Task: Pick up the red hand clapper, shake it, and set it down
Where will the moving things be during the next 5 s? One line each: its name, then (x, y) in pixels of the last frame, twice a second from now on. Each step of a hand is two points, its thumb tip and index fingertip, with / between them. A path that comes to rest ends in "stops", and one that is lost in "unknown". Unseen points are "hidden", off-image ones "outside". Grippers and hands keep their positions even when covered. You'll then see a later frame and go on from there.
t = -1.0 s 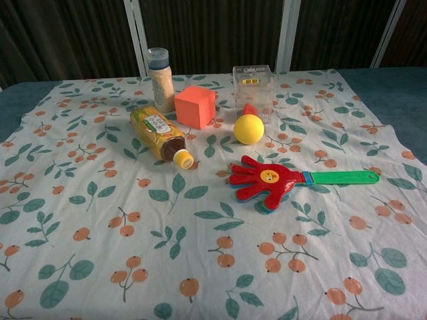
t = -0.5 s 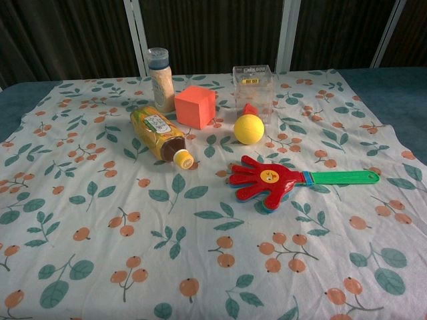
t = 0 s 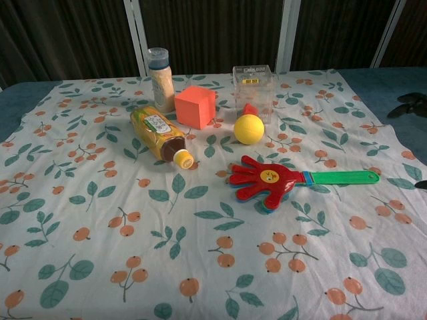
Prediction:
red hand clapper with green handle: (291, 181) (291, 181) (291, 181) (291, 180) (290, 178) (280, 166) (271, 138) (304, 35) (250, 139) (255, 64) (301, 17)
five-fingered robot hand: (415, 185)/(388, 117) (341, 179)/(333, 157) (326, 186)/(320, 167) (321, 188)/(317, 170) (318, 185)/(316, 168) (310, 169)/(310, 155) (302, 146)/(305, 132) (322, 65)/(325, 52) (290, 149)/(290, 133) (299, 95)/(302, 78) (328, 53)/(333, 35)

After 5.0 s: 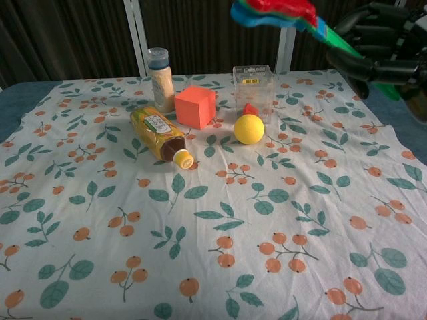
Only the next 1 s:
red hand clapper with green handle: (301, 17) (259, 148) (272, 192)
five-fingered robot hand: (328, 53)/(333, 35) (294, 158)/(295, 143) (312, 189)/(300, 155)

